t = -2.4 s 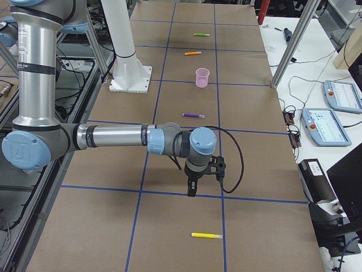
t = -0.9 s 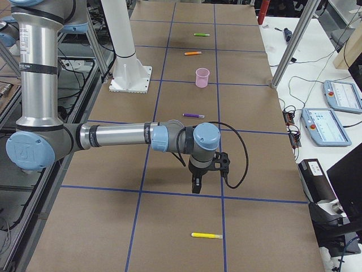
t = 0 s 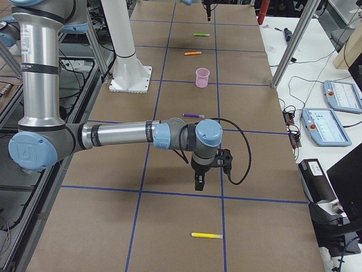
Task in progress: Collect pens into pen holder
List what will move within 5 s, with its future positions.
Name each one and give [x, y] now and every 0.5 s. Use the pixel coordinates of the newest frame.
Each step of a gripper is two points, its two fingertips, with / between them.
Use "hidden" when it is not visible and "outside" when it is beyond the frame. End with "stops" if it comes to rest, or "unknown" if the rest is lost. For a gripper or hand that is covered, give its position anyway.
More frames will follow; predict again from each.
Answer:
robot's left gripper: [208, 17]/[209, 22] [205, 26]/[205, 31] [204, 30]/[203, 36] [205, 32]/[204, 37] [205, 33]/[204, 37] [205, 33]/[204, 37] [205, 34]/[204, 38] stops

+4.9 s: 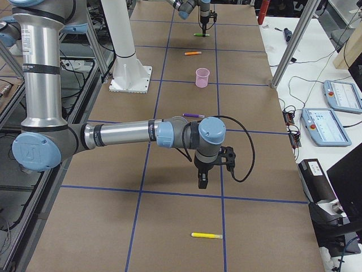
green highlighter pen: [201, 35] [205, 31] [209, 28] [214, 26] [221, 24] [227, 23] [230, 23] [229, 25] [229, 26] [229, 28] [229, 31]
robot's left gripper: [204, 36]/[204, 38] [204, 36]/[204, 37] [209, 32]/[209, 33] [219, 26]/[218, 27] [229, 22]/[229, 23] [232, 22]/[232, 23] [233, 24]/[233, 25] [233, 25]/[233, 26] [233, 26]/[233, 27] [232, 31]/[232, 32] [232, 33]/[232, 34]
robot's right gripper: [201, 166]/[201, 185] [201, 165]/[201, 185] [206, 160]/[208, 179] [211, 157]/[215, 176] [205, 175]/[208, 194] [209, 194]/[211, 215] [217, 205]/[218, 227] [215, 222]/[216, 244] [211, 225]/[210, 247] stops

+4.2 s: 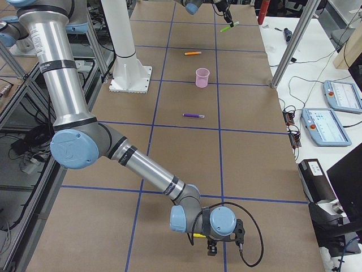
green highlighter pen: [229, 27] [229, 29] [229, 32] [229, 33] [229, 34] [229, 34] [229, 34] [229, 34] [229, 34] [228, 35] [224, 38]
yellow highlighter pen: [207, 236] [207, 236] [207, 236] [207, 236] [207, 236] [207, 236] [207, 236] [207, 236] [207, 236] [213, 230] [229, 213]
robot's right gripper: [210, 225]/[210, 247] [210, 223]/[210, 245] [208, 226]/[209, 244] [209, 227]/[209, 244] [211, 229]/[211, 244] [210, 229]/[210, 244] [209, 230]/[210, 243] [209, 231]/[209, 242] [209, 232]/[209, 241] [210, 234]/[210, 238] [226, 220]/[226, 224]

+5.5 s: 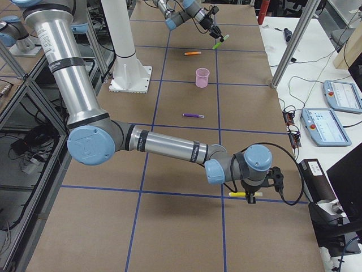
green highlighter pen: [221, 42] [214, 52] [208, 62] [208, 66] [208, 71] hidden hidden hidden hidden hidden hidden
yellow highlighter pen: [245, 194] [250, 167] [254, 143] [255, 136] [255, 129] [255, 114] [255, 97] [252, 81] [241, 68] [234, 65] [226, 61]
robot's left gripper: [224, 42]/[223, 43] [213, 51]/[212, 52] [211, 62]/[210, 62] [212, 65]/[211, 66] [212, 67]/[211, 68] [212, 62]/[208, 67] [216, 55]/[213, 60] [215, 39]/[214, 45] [209, 34]/[210, 42] [206, 35]/[206, 43] [204, 38]/[205, 45]
robot's right gripper: [248, 191]/[248, 195] [257, 162]/[257, 166] [255, 140]/[256, 143] [256, 133]/[257, 136] [256, 127]/[257, 130] [259, 112]/[261, 115] [259, 94]/[261, 97] [254, 79]/[256, 82] [241, 66]/[242, 68] [228, 59]/[230, 61] [224, 58]/[226, 60]

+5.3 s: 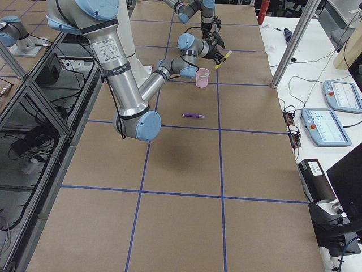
yellow highlighter pen: [223, 60] [223, 60] [223, 60] [223, 60] [223, 60] [223, 59] [223, 59] [223, 59] [218, 59] [212, 60] [207, 61]
robot's left gripper: [204, 40]/[205, 47] [199, 47]/[201, 53] [197, 50]/[199, 54] [196, 51]/[197, 55] [196, 52]/[197, 55] [196, 52]/[196, 55] [195, 53]/[196, 56] [195, 53]/[195, 54] [199, 43]/[200, 44] [205, 38]/[205, 39] [205, 38]/[206, 39]
robot's right gripper: [224, 58]/[225, 60] [224, 58]/[225, 60] [224, 58]/[225, 60] [224, 58]/[225, 60] [223, 58]/[225, 60] [223, 58]/[224, 60] [223, 58]/[224, 60] [223, 57]/[224, 59] [220, 57]/[222, 59] [211, 57]/[212, 59] [208, 60]/[209, 62]

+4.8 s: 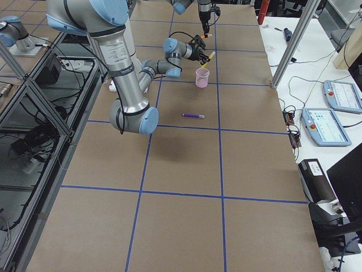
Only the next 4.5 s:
orange highlighter pen: [203, 37] [203, 37] [205, 37] [209, 34] [213, 32] [219, 29] [220, 36] [217, 49] [217, 52] [217, 55]
robot's left gripper: [205, 38]/[206, 39] [206, 38]/[206, 39] [206, 38]/[206, 39] [206, 39]/[207, 40] [214, 34]/[214, 35] [224, 27]/[224, 28] [223, 33]/[222, 34] [219, 48]/[219, 49] [219, 52]/[218, 52] [219, 55]/[218, 56]
robot's right gripper: [209, 59]/[210, 60] [207, 63]/[208, 65] [207, 62]/[209, 64] [205, 58]/[210, 67] [204, 55]/[210, 65] [211, 66]/[215, 76] [215, 84]/[215, 96] [213, 100]/[211, 111] [207, 105]/[206, 115] [203, 107]/[202, 117]

